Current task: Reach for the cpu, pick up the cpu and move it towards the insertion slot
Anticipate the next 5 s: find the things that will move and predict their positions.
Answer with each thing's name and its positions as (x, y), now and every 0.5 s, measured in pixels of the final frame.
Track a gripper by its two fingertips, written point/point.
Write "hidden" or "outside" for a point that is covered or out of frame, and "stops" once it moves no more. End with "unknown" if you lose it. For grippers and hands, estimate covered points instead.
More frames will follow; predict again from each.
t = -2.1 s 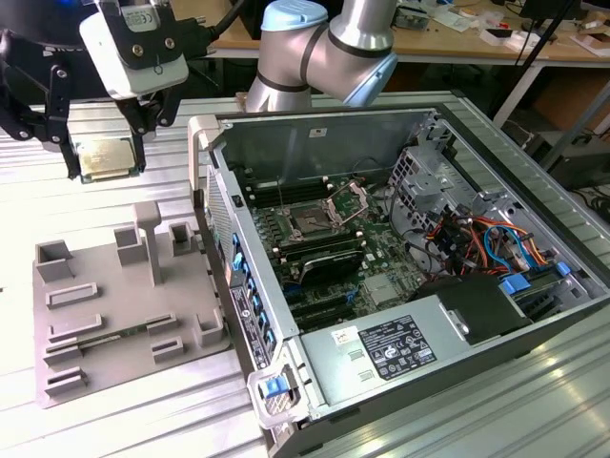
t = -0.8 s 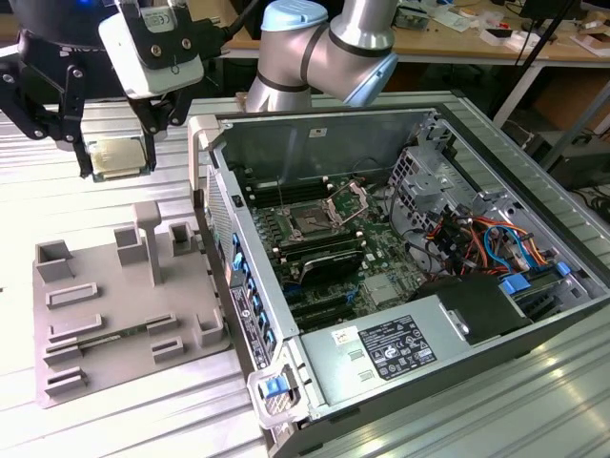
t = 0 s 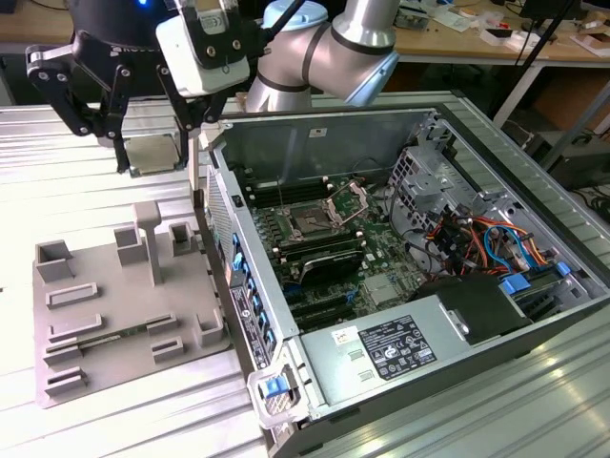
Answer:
silver square CPU: (152, 154) (158, 153) (164, 153) (169, 152) (174, 152) (179, 151) (184, 151) (188, 151) (191, 151) (194, 151) (198, 151)
gripper: (173, 156)/(121, 162) (183, 154)/(132, 161) (187, 154)/(137, 161) (192, 153)/(142, 160) (198, 153)/(148, 159) (202, 152)/(153, 159) (208, 152)/(159, 158) (211, 152)/(164, 158) (214, 152)/(166, 158) (217, 151)/(170, 158) (220, 151)/(173, 158)

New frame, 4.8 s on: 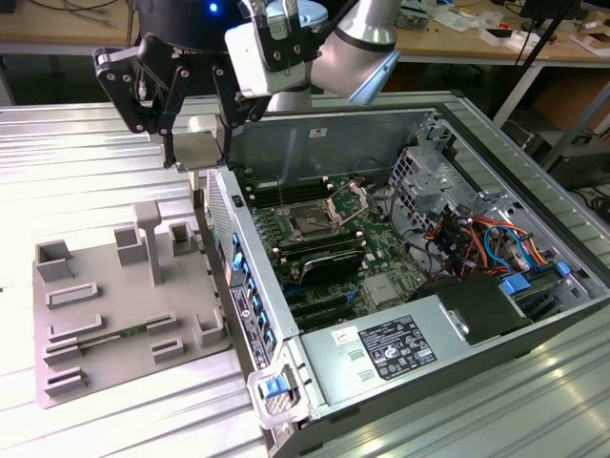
silver square CPU: (196, 151) (200, 151) (203, 151) (207, 151) (211, 151) (214, 150) (217, 150) (221, 150) (224, 150) (228, 150) (232, 150)
gripper: (219, 151)/(172, 158) (221, 151)/(175, 158) (224, 151)/(178, 158) (229, 151)/(183, 158) (232, 151)/(186, 158) (235, 151)/(190, 158) (238, 151)/(193, 158) (241, 151)/(196, 157) (244, 151)/(200, 157) (248, 151)/(204, 157) (251, 151)/(208, 157)

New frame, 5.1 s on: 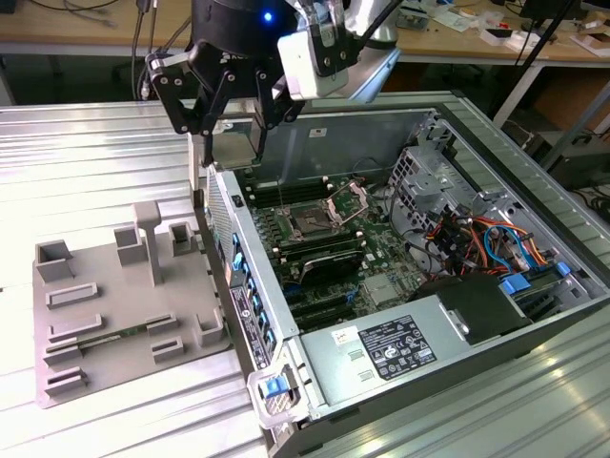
silver square CPU: (233, 150) (238, 150) (241, 150) (245, 150) (249, 150) (254, 149) (256, 149) (259, 149) (263, 149) (266, 149) (269, 149)
gripper: (252, 151)/(209, 157) (256, 151)/(213, 157) (260, 151)/(217, 157) (263, 151)/(221, 157) (266, 151)/(224, 157) (271, 151)/(230, 157) (274, 151)/(232, 157) (277, 150)/(235, 156) (279, 150)/(239, 156) (283, 150)/(242, 156) (286, 150)/(246, 156)

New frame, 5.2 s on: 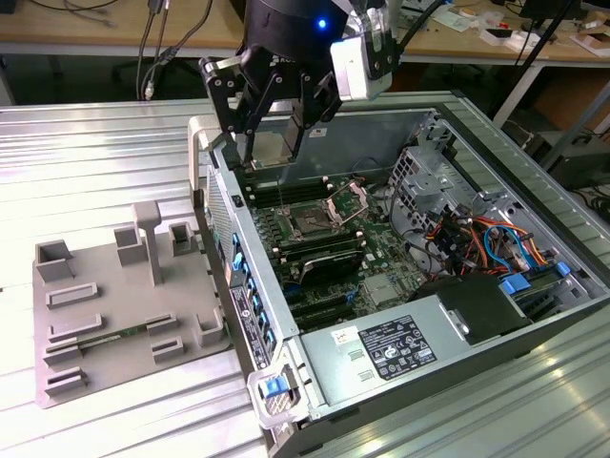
silver square CPU: (271, 149) (275, 149) (280, 149) (283, 149) (287, 149) (290, 149) (294, 149) (297, 148) (300, 148) (303, 148) (307, 148)
gripper: (287, 150)/(247, 156) (291, 150)/(251, 155) (296, 150)/(257, 155) (299, 150)/(260, 155) (301, 150)/(263, 155) (305, 149)/(267, 155) (308, 149)/(271, 155) (311, 149)/(273, 155) (314, 149)/(277, 155) (317, 149)/(281, 155) (320, 149)/(284, 154)

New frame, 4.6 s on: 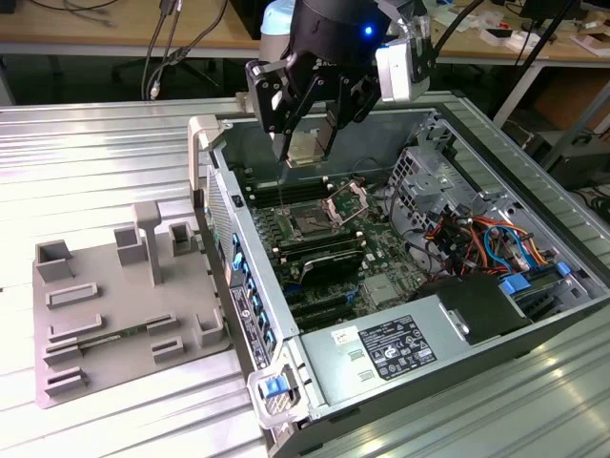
silver square CPU: (304, 148) (307, 148) (311, 148) (315, 147) (319, 147) (323, 147) (326, 147) (328, 148) (331, 148) (334, 148) (336, 148)
gripper: (318, 149)/(281, 155) (321, 149)/(284, 154) (325, 149)/(288, 154) (329, 149)/(293, 154) (332, 149)/(296, 154) (336, 149)/(301, 154) (339, 149)/(304, 154) (342, 149)/(307, 154) (344, 149)/(310, 154) (347, 149)/(312, 154) (349, 149)/(315, 154)

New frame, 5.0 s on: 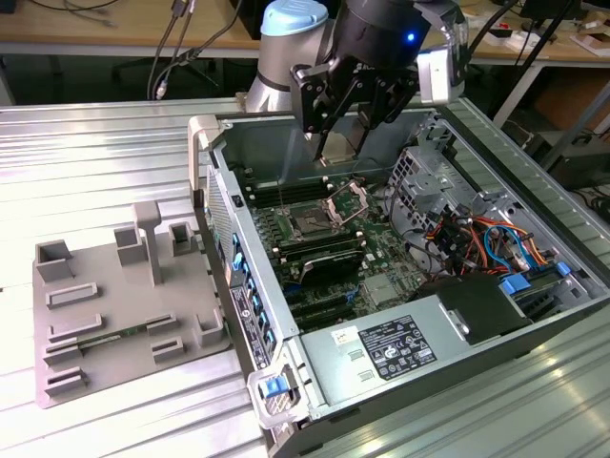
silver square CPU: (336, 148) (341, 147) (344, 147) (348, 147) (351, 147) (354, 147) (357, 147) (360, 147) (362, 147) (365, 147) (368, 147)
gripper: (349, 149)/(315, 154) (353, 148)/(319, 154) (356, 148)/(322, 153) (359, 148)/(326, 153) (362, 148)/(330, 153) (365, 148)/(333, 153) (368, 148)/(336, 153) (371, 148)/(339, 153) (373, 148)/(342, 153) (376, 148)/(344, 153) (378, 148)/(347, 153)

